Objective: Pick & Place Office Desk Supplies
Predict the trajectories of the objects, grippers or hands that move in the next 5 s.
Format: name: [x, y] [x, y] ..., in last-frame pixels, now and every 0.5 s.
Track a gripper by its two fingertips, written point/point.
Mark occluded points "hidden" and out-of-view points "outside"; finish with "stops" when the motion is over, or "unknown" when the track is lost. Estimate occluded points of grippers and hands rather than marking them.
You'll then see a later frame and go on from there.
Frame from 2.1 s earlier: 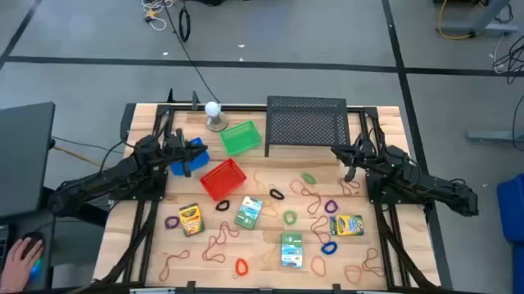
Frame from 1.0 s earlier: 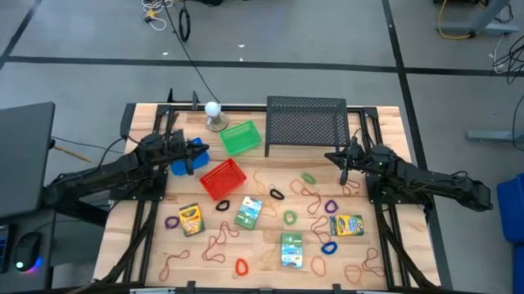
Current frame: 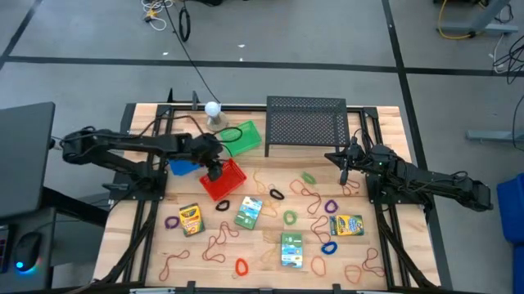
red plastic basket: [223, 179] [223, 179] [233, 167] [268, 169] [278, 183] [282, 180] [285, 176] [284, 176] [285, 177] [286, 179] [295, 164]
robot's left gripper: [219, 158]/[223, 166] [220, 165]/[221, 168] [238, 150]/[238, 151] [270, 154]/[270, 155] [285, 169]/[285, 170] [286, 163]/[286, 167] [280, 169]/[280, 173] [260, 167]/[260, 167] [254, 163]/[254, 163] stops
robot's right gripper: [324, 155]/[324, 155] [324, 156]/[324, 156] [324, 156]/[324, 156] [324, 155]/[324, 155] [324, 159]/[324, 159] [322, 164]/[322, 164] [320, 168]/[320, 166] [304, 179]/[304, 176] [291, 192]/[291, 183] [291, 186]/[291, 183] [297, 199]/[297, 198]

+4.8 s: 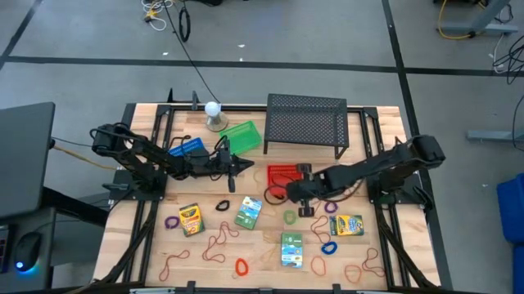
red plastic basket: [287, 180] [307, 141] [327, 103] stops
robot's left gripper: [254, 163]/[254, 163] [254, 163]/[254, 163] [254, 163]/[254, 163] [254, 163]/[254, 163] [254, 163]/[254, 163] [254, 163]/[254, 163] [254, 163]/[254, 163] [254, 164]/[254, 165] [254, 162]/[254, 162] [250, 156]/[250, 157] [250, 153]/[252, 156]
robot's right gripper: [293, 192]/[293, 191] [306, 170]/[306, 170] [333, 117]/[333, 116] [337, 111]/[337, 110] [336, 112]/[336, 111] [336, 112]/[337, 110] [335, 115]/[336, 113] [335, 117]/[335, 110] [335, 124]/[337, 118] [308, 163]/[308, 162] [297, 168]/[298, 168]

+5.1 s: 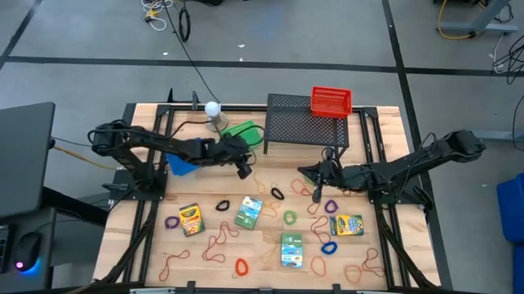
green plastic basket: [241, 138] [241, 138] [240, 136] [239, 134] [248, 127] [271, 110] [285, 101] [286, 98] [287, 101] stops
robot's left gripper: [249, 151]/[251, 155] [244, 142]/[249, 150] [243, 148]/[244, 149] [237, 152]/[237, 152] [245, 126]/[245, 127] [274, 110]/[274, 111] [280, 111]/[280, 112] [283, 110]/[283, 111] [284, 111]/[284, 113] [285, 110]/[285, 114] [277, 96]/[278, 103]

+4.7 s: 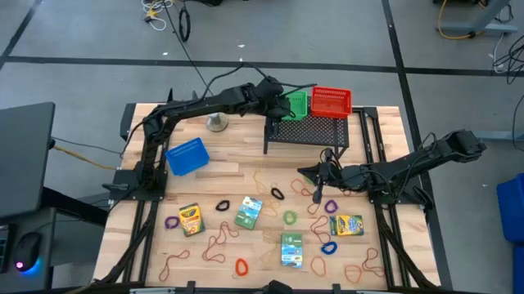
robot's left gripper: [285, 108]/[285, 114] [262, 102]/[262, 106] [262, 106]/[262, 106] [265, 107]/[265, 108] [268, 106]/[268, 106] [261, 110]/[261, 110] [266, 111]/[266, 112] [267, 107]/[267, 107] [268, 100]/[269, 100] [266, 102]/[266, 103] [269, 95]/[269, 95]

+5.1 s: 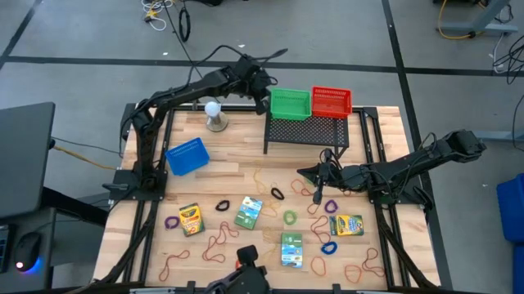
blue plastic basket: [187, 157] [187, 157] [187, 157] [187, 157] [187, 157] [187, 157] [187, 157] [187, 157] [187, 157] [187, 157] [216, 166]
robot's left gripper: [269, 93]/[270, 93] [263, 93]/[263, 93] [251, 105]/[251, 105] [248, 123]/[248, 123] [250, 129]/[250, 129] [247, 148]/[247, 148] [229, 157]/[230, 160] [208, 160]/[214, 167] [197, 159]/[203, 168] [198, 164]/[199, 167] [204, 170]/[204, 170]
robot's right gripper: [297, 171]/[297, 171] [301, 169]/[301, 169] [332, 161]/[332, 161] [336, 150]/[336, 150] [337, 146]/[337, 146] [332, 159]/[332, 159] [308, 176]/[308, 175] [299, 180]/[300, 179] stops

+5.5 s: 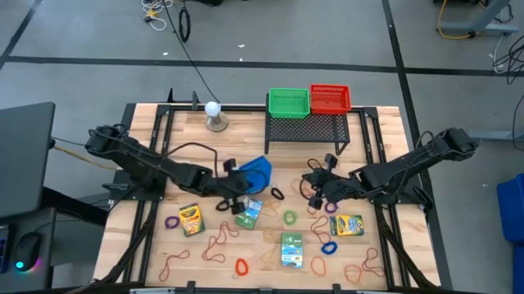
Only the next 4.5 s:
blue plastic basket: [252, 176] [269, 177] [278, 175] [281, 175] [281, 175] [281, 175] [283, 182] [291, 183] [304, 151] [309, 133]
robot's left gripper: [254, 183]/[254, 184] [271, 188]/[272, 190] [274, 185]/[275, 192] [262, 194]/[262, 199] [251, 180]/[251, 184] [251, 176]/[251, 180] [250, 168]/[251, 172] stops
robot's right gripper: [302, 177]/[302, 176] [304, 176]/[304, 175] [305, 179]/[305, 178] [300, 185]/[303, 178] [289, 190]/[290, 180] [285, 188]/[285, 182] [285, 189]/[285, 188] [298, 200]/[298, 199] [308, 158]/[308, 157] [310, 143]/[310, 142]

